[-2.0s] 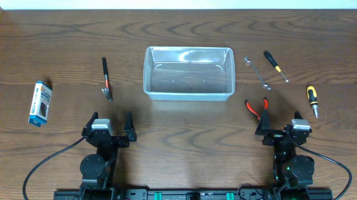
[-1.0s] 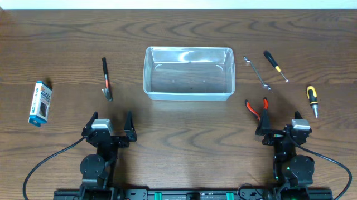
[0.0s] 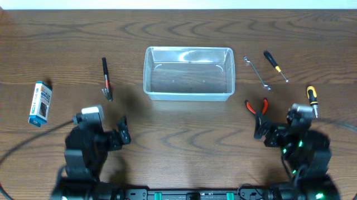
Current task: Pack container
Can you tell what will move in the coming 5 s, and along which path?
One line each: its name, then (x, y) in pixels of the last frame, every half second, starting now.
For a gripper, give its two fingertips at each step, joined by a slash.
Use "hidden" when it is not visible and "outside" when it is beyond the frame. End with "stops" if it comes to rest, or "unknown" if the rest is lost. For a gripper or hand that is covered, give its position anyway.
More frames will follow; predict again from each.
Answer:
red-handled pliers: (258, 111) (258, 111) (258, 111) (258, 111) (258, 111) (258, 111) (258, 111) (258, 111) (258, 111) (258, 111) (260, 92)
robot's right gripper: (258, 112)/(286, 115) (265, 124)/(298, 129) (269, 102)/(300, 109) (257, 100)/(281, 113) (254, 103)/(276, 117) (255, 99)/(276, 113) (257, 102)/(276, 117) (261, 106)/(275, 116) (266, 111)/(268, 113) (267, 111)/(268, 112) (268, 93)/(269, 94)

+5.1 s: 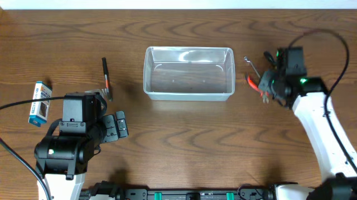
red-handled pliers: (261, 88) (225, 61) (200, 76) (204, 84) stops
robot's right gripper: (267, 80)/(269, 81) (225, 55)/(227, 54) (200, 71)/(201, 71) (201, 84)/(203, 82) (193, 72)/(211, 56) (254, 46)/(282, 32) (245, 72)/(266, 62) (243, 79)/(262, 70) (249, 76)/(256, 73) (251, 75)/(252, 75) (251, 74)/(251, 74)

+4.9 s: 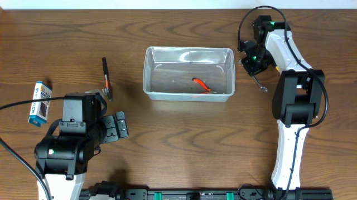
silver wrench: (253, 76) (253, 75) (256, 37) (217, 47) (196, 68) (196, 74) (195, 78) stops
robot's right gripper: (252, 75)/(252, 75) (251, 74)/(251, 74) (259, 33)/(259, 33) (199, 52)/(199, 52) (193, 80)/(194, 78) (192, 74)/(195, 64) (273, 21)/(304, 5) (275, 52)/(299, 42) (267, 66)/(287, 57) (263, 69)/(281, 61) (266, 68)/(278, 62)

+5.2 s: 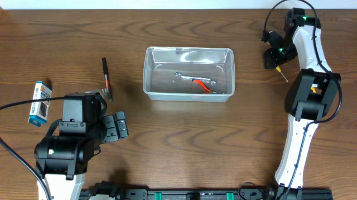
slim black-handled screwdriver: (275, 65) (273, 67) (272, 66) (264, 52) (209, 49) (206, 59) (203, 69) stops
robot's left gripper: (90, 125)/(122, 121) (90, 125)/(122, 121) (90, 125)/(122, 121) (90, 125)/(122, 121) (90, 125)/(122, 121) (90, 125)/(122, 121) (90, 125)/(122, 121) (90, 125)/(122, 121) (90, 123)/(122, 119) (90, 118)/(122, 114) (92, 117)/(123, 113)
robot's right gripper: (267, 67)/(276, 63) (269, 66)/(274, 64) (270, 65)/(272, 64) (259, 42)/(261, 41) (190, 52)/(191, 49) (194, 76)/(195, 73) (196, 77)/(198, 70) (201, 54)/(216, 29) (318, 52)/(354, 57) (308, 89)/(341, 100) (298, 115)/(332, 125)

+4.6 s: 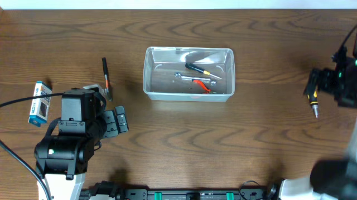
stubby yellow and black screwdriver: (313, 100) (313, 100) (313, 100) (313, 100) (313, 100) (312, 100) (310, 101) (310, 101) (306, 95) (288, 67) (256, 42)
robot's right gripper: (306, 95)/(339, 106) (300, 109)/(333, 118) (301, 102)/(330, 104) (302, 97)/(329, 96) (296, 101)/(319, 100) (301, 101)/(317, 102) (304, 101)/(314, 102) (306, 101)/(312, 101) (305, 100)/(311, 101) (296, 87)/(302, 86) (244, 38)/(249, 35)

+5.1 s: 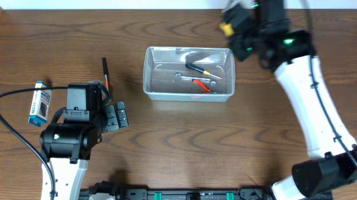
stubby yellow and black screwdriver: (238, 38) (192, 76) (187, 87) stops
robot's left gripper: (89, 115)/(121, 111) (89, 115)/(121, 111) (89, 115)/(121, 111) (86, 120)/(119, 116) (68, 84)/(103, 77) (85, 77)/(114, 76) (89, 91)/(114, 90) (94, 99)/(118, 97) (93, 94)/(118, 92) (94, 98)/(118, 96) (96, 98)/(116, 97)
robot's right gripper: (228, 40)/(232, 37) (191, 80)/(192, 76) (189, 89)/(192, 81) (191, 74)/(199, 58) (268, 42)/(302, 39) (270, 55)/(300, 56) stops

